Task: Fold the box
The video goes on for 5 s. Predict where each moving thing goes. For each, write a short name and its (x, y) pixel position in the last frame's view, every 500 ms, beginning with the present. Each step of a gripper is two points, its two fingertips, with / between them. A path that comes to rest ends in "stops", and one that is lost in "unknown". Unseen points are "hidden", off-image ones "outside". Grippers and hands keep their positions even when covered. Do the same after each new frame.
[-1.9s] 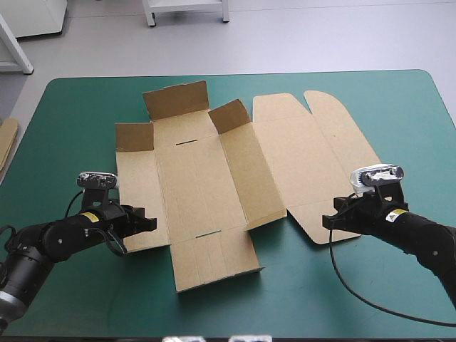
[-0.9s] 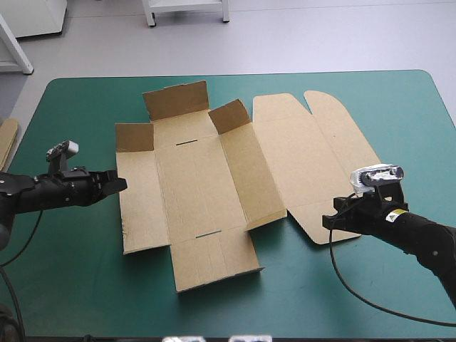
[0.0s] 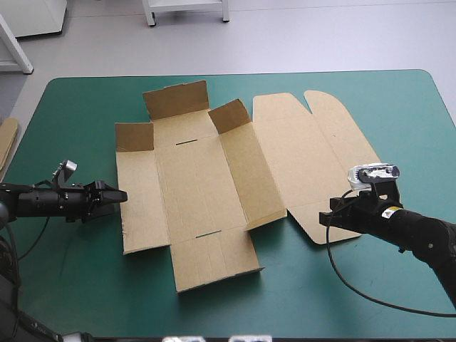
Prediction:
brown cardboard box: (237, 178) (237, 178) (238, 178) (238, 178) (237, 173) (238, 170) (246, 192) (246, 205) (244, 213) (240, 217) (237, 221)
left gripper: (128, 196)/(116, 210) (145, 196)/(133, 210) (149, 195)/(141, 205) (152, 196)/(148, 200) (145, 185)/(143, 188) (140, 164)/(137, 164) (152, 154)/(149, 153) (160, 146)/(157, 144) (169, 142)/(166, 139) (178, 140)/(176, 136) (187, 138)/(186, 134)
right gripper: (328, 213)/(337, 202) (328, 212)/(337, 201) (328, 211)/(337, 200) (328, 211)/(337, 200) (327, 211)/(336, 201) (325, 207)/(333, 198) (321, 195)/(330, 186) stops

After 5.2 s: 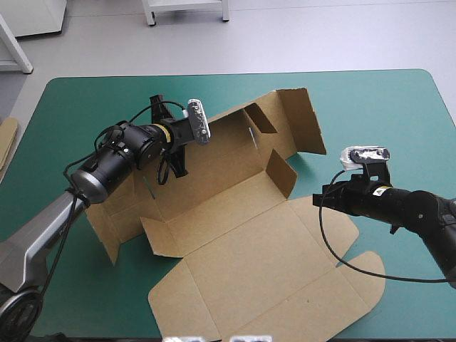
brown cardboard box: (236, 222) (230, 218) (240, 222) (242, 224) (242, 224) (239, 226) (236, 228) (232, 230) (230, 231) stops
left gripper: (191, 137)/(190, 133) (190, 134)/(189, 129) (199, 141)/(198, 137) (204, 148)/(203, 144) (204, 148)/(202, 143) (203, 150)/(201, 146) (202, 153)/(200, 148) stops
right gripper: (321, 197)/(330, 188) (321, 182)/(330, 173) (319, 185)/(328, 177) (318, 186)/(328, 177) (313, 169)/(322, 161) (307, 146)/(317, 138) (302, 123)/(312, 114) (297, 99)/(307, 90) (293, 102)/(303, 94) (291, 113)/(299, 107) (289, 128)/(295, 122)

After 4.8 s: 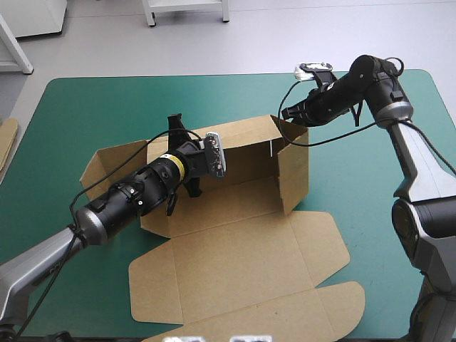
right gripper: (289, 120)/(297, 114) (288, 138)/(293, 133) (287, 157)/(289, 152) (286, 162)/(287, 157) (283, 165)/(288, 158) (278, 169)/(290, 156) (273, 169)/(288, 158) (266, 172)/(285, 163) (266, 167)/(285, 164) (268, 163)/(285, 164) (274, 164)/(283, 163)

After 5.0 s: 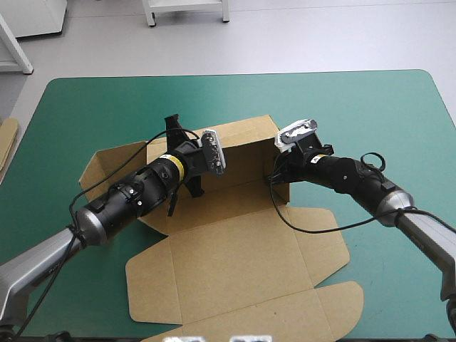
brown cardboard box: (224, 234) (224, 237) (225, 239) (227, 238) (231, 236) (241, 232) (244, 232) (257, 224) (263, 228) stops
left gripper: (201, 156)/(199, 150) (209, 173)/(195, 148) (206, 181)/(188, 153) (214, 187)/(193, 158) (210, 184)/(185, 156) (156, 144)/(125, 123) (87, 130)/(66, 120) (88, 134)/(71, 126) stops
right gripper: (274, 164)/(284, 163) (274, 165)/(281, 163) (274, 165)/(281, 164) (274, 164)/(281, 162) (276, 161)/(283, 160) (287, 155)/(295, 154) (299, 152)/(306, 151) (315, 140)/(323, 139) (321, 148)/(328, 146) (310, 148)/(320, 146) (296, 136)/(314, 136)

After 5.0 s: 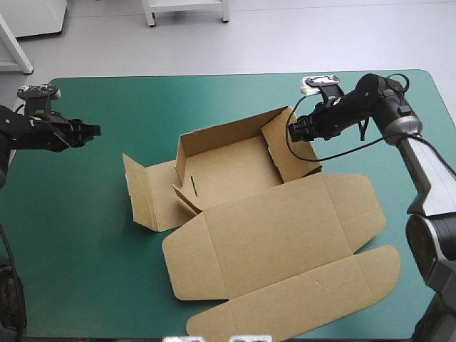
brown cardboard box: (265, 225) (265, 224) (265, 224) (265, 224) (265, 225) (272, 212) (282, 171) (261, 155) (241, 149) (249, 150) (259, 161)
left gripper: (90, 133)/(73, 125) (90, 134)/(73, 126) (90, 134)/(73, 126) (90, 134)/(73, 126) (90, 135)/(73, 127) (92, 136)/(76, 128) (102, 141)/(90, 132) (114, 141)/(107, 137) (130, 135)/(127, 136) (152, 125)/(150, 126) (169, 113)/(167, 112)
right gripper: (296, 135)/(313, 135) (305, 144)/(324, 138) (297, 149)/(316, 141) (293, 150)/(310, 142) (296, 149)/(306, 144) (309, 133)/(315, 130) (349, 99)/(356, 96) (355, 83)/(362, 80) (343, 78)/(350, 76) (337, 80)/(344, 78) (331, 88)/(338, 86)

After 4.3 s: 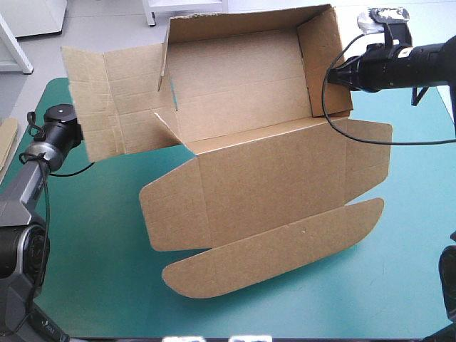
brown cardboard box: (244, 145) (255, 156) (265, 167) (271, 175) (270, 175) (265, 177) (258, 186) (251, 194) (254, 195) (258, 195) (248, 197)
left gripper: (144, 130)/(142, 132) (162, 118)/(159, 118) (179, 107)/(177, 105) (191, 102)/(189, 99) (197, 105)/(193, 101) (201, 106)/(192, 109) (194, 114)/(180, 114) (187, 121)/(168, 119) (186, 125)/(169, 121) (175, 128)/(167, 127) (171, 124)/(164, 123)
right gripper: (339, 77)/(346, 75) (334, 85)/(341, 82) (328, 92)/(335, 90) (321, 97)/(329, 95) (321, 99)/(328, 97) (313, 105)/(320, 103) (300, 109)/(307, 107) (287, 114)/(294, 112) (287, 114)/(294, 112) (290, 115)/(297, 113) (291, 119)/(298, 117)

